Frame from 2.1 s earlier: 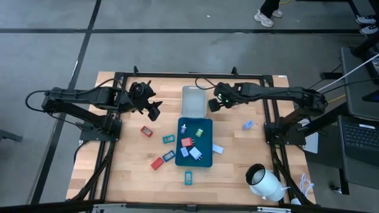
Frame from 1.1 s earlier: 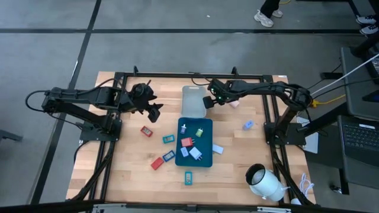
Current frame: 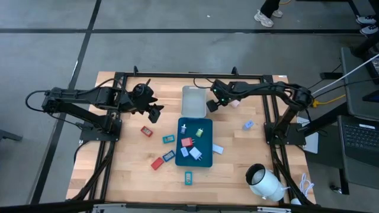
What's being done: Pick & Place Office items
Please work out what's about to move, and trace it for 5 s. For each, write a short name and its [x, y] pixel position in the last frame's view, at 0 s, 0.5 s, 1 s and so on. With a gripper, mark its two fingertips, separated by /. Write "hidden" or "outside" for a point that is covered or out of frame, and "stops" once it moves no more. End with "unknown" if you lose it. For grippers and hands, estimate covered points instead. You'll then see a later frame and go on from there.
green charger plug: hidden [215, 102] [214, 101] [214, 101] [212, 107] [207, 123] [204, 134] stops
green charger plug: [200, 133] [200, 133] [200, 133] [200, 133] [200, 133] [200, 133] [197, 131] [191, 127] stops
robot's left gripper: [158, 100]/[164, 106] [160, 99]/[166, 105] [161, 99]/[167, 105] [161, 99]/[167, 105] [157, 100]/[163, 106] [141, 104]/[146, 113] [147, 115]/[151, 123] [147, 115]/[151, 123] [148, 115]/[152, 123] [155, 119]/[159, 126] [156, 120]/[160, 127]
robot's right gripper: [212, 107]/[222, 102] [212, 108]/[219, 100] [211, 109]/[217, 100] [213, 107]/[216, 102] [219, 107]/[221, 104] [213, 129]/[215, 126] [205, 133]/[208, 129] [217, 122]/[222, 115] [233, 103]/[239, 97] stops

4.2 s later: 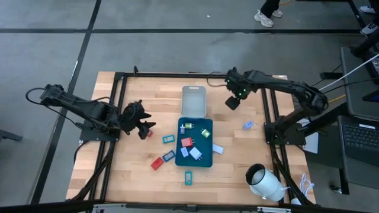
robot's right gripper: [234, 103]/[240, 97] [231, 103]/[237, 98] [233, 106]/[238, 101] [232, 108]/[237, 103] [231, 108]/[235, 104] [228, 125]/[232, 121] [204, 138]/[207, 134] [200, 137]/[205, 131] [229, 132]/[230, 122] [256, 131]/[249, 123] [254, 131]/[248, 124]

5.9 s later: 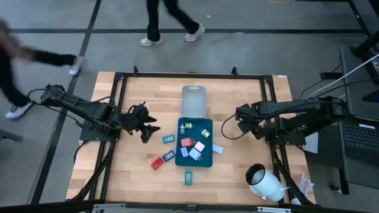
light blue charger plug: hidden hidden hidden [206, 122] [197, 127] [197, 128] stops
robot's right gripper: [251, 130]/[245, 122] [248, 127]/[245, 123] [235, 122]/[234, 117] [206, 126]/[205, 121] [197, 128]/[197, 123] [198, 128]/[198, 124] [197, 129]/[198, 122] [201, 123]/[203, 114] [226, 148]/[227, 139] [221, 151]/[226, 140] [220, 152]/[223, 139]

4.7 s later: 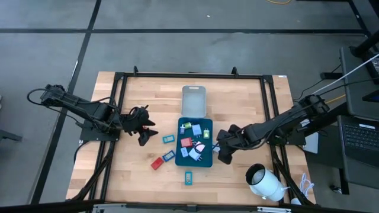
small pale blue box: [217, 149] hidden hidden hidden hidden [223, 129] [212, 121] [202, 113] [193, 106] stops
robot's left gripper: [155, 125]/[158, 132] [155, 126]/[158, 134] [155, 128]/[158, 135] [155, 128]/[158, 135] [155, 128]/[158, 135] [153, 125]/[156, 132] [154, 124]/[157, 131] [153, 124]/[157, 131] [153, 125]/[156, 132] [138, 135]/[138, 144] [150, 125]/[144, 134]
robot's right gripper: [220, 152]/[225, 141] [219, 153]/[221, 140] [219, 157]/[220, 144] [219, 154]/[220, 146] [223, 151]/[225, 146] [224, 131]/[226, 126] [201, 107]/[204, 102] [196, 106]/[198, 101] [193, 104]/[197, 96] [195, 105]/[198, 96] [209, 94]/[213, 85]

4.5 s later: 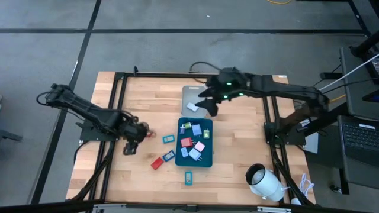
small red box: [146, 131] [146, 131] [146, 131] [146, 131] [157, 127] [174, 119] [191, 111] [193, 100] [194, 96] [193, 98] [193, 99]
robot's left gripper: [138, 135]/[138, 144] [150, 125]/[144, 134] [149, 124]/[143, 133] [150, 127]/[145, 136] [150, 128]/[146, 137] [159, 131]/[159, 136] [192, 111]/[192, 116] [193, 97]/[194, 102] [195, 90]/[196, 97] [188, 90]/[188, 97] [167, 122]/[166, 131]
robot's right gripper: [195, 105]/[198, 96] [209, 94]/[213, 85] [211, 99]/[214, 91] [211, 99]/[214, 91] [210, 99]/[214, 91] [210, 98]/[213, 90] [211, 100]/[213, 91] [215, 98]/[217, 89] [220, 94]/[223, 85] [223, 95]/[225, 85] [227, 92]/[230, 82]

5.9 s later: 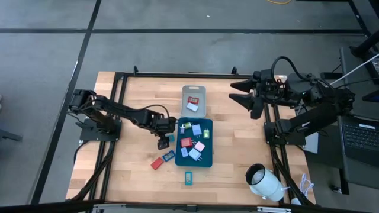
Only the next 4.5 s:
small teal box: [169, 139] [169, 139] [169, 138] [172, 130] [184, 100] [189, 96] [192, 98] [195, 99] stops
robot's left gripper: [167, 131]/[169, 140] [168, 134]/[169, 143] [169, 134]/[170, 143] [173, 128]/[174, 132] [183, 95]/[184, 99] [193, 95]/[193, 99] [193, 94]/[194, 101] [173, 116]/[172, 123] [166, 146]/[169, 154] [165, 150]/[169, 159]

